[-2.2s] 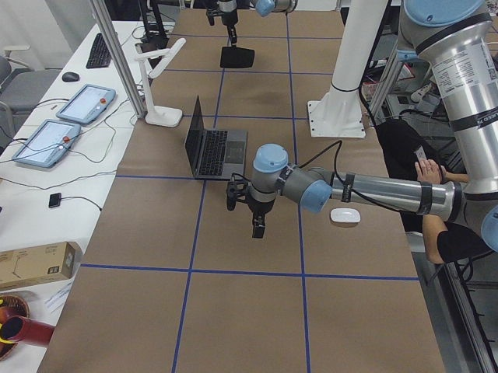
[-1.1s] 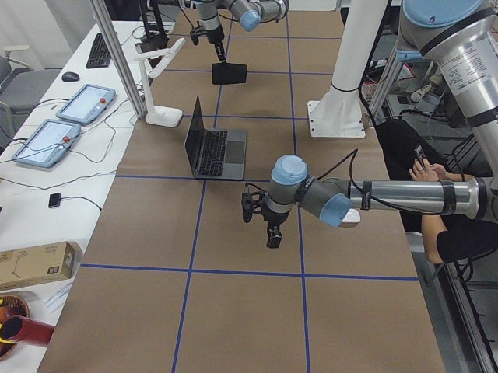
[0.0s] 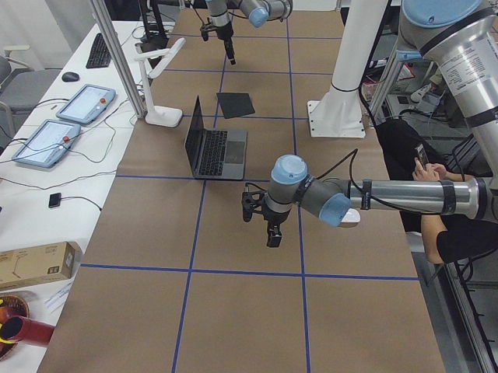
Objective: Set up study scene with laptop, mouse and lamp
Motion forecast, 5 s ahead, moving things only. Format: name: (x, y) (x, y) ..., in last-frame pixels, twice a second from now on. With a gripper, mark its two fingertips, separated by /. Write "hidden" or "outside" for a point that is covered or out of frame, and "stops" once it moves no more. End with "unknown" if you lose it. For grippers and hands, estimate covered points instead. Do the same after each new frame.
robot's left gripper: (270, 244)/(268, 220) (274, 262)/(273, 237) (282, 258)/(281, 233) (302, 239)/(298, 216) (319, 236)/(314, 214) (338, 218)/(333, 198) (348, 218)/(343, 198) (353, 216)/(349, 197) (354, 220)/(350, 201) (356, 223)/(352, 204) (358, 224)/(354, 206)
robot's right gripper: (233, 63)/(231, 53) (230, 62)/(228, 51) (233, 62)/(230, 52) (239, 60)/(233, 51) (243, 50)/(237, 41) stops

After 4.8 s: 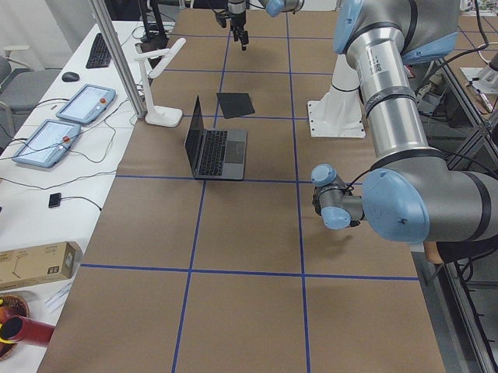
robot's left gripper: (357, 224)/(353, 205) (358, 223)/(354, 206) (356, 224)/(352, 207) (355, 225)/(352, 208) (354, 224)/(352, 207) (352, 224)/(350, 207) (351, 223)/(348, 208) (351, 222)/(348, 209) (349, 221)/(347, 208) (343, 214)/(340, 201) (333, 203)/(330, 189)

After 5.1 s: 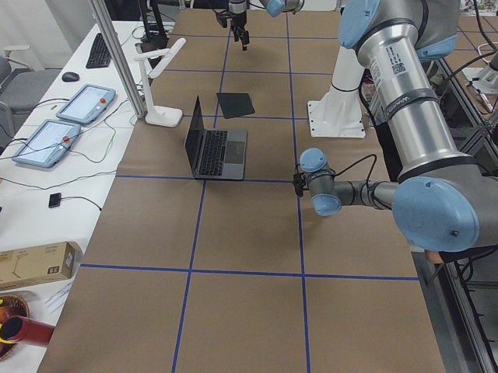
white computer mouse: hidden (303, 181) (287, 160) (270, 137) (255, 116) (244, 103) (239, 99) (234, 95) (233, 94) (234, 96) (236, 102)
robot's left gripper: (330, 202)/(328, 188) (308, 189)/(307, 176) (289, 168)/(288, 155) (271, 141)/(272, 130) (257, 122)/(258, 112) (248, 108)/(249, 98) (241, 96)/(241, 86) (238, 95)/(238, 87) (236, 99)/(236, 90) (239, 102)/(238, 93) (241, 102)/(240, 94)
robot's right gripper: (244, 49)/(237, 41) (243, 48)/(236, 39) (243, 47)/(235, 39) (242, 46)/(235, 38) (239, 44)/(232, 35) (227, 29)/(222, 21) (220, 18)/(217, 11) stops

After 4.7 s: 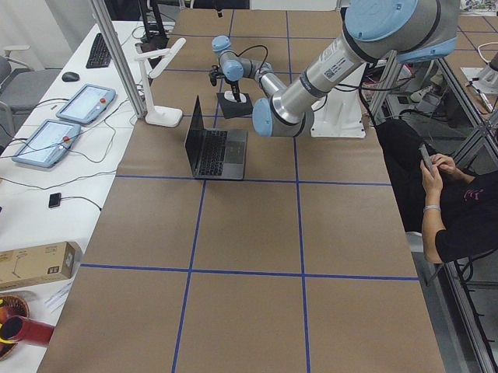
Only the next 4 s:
robot's left gripper: (240, 102)/(239, 94) (241, 103)/(240, 93) (241, 100)/(240, 88) (241, 102)/(241, 88) (222, 125)/(230, 110) (193, 174)/(205, 156) (170, 253)/(186, 226) (205, 295)/(215, 265) (233, 294)/(239, 263)
robot's right gripper: (221, 16)/(218, 9) (221, 16)/(218, 9) (221, 15)/(218, 8) (232, 5)/outside outside outside outside outside outside

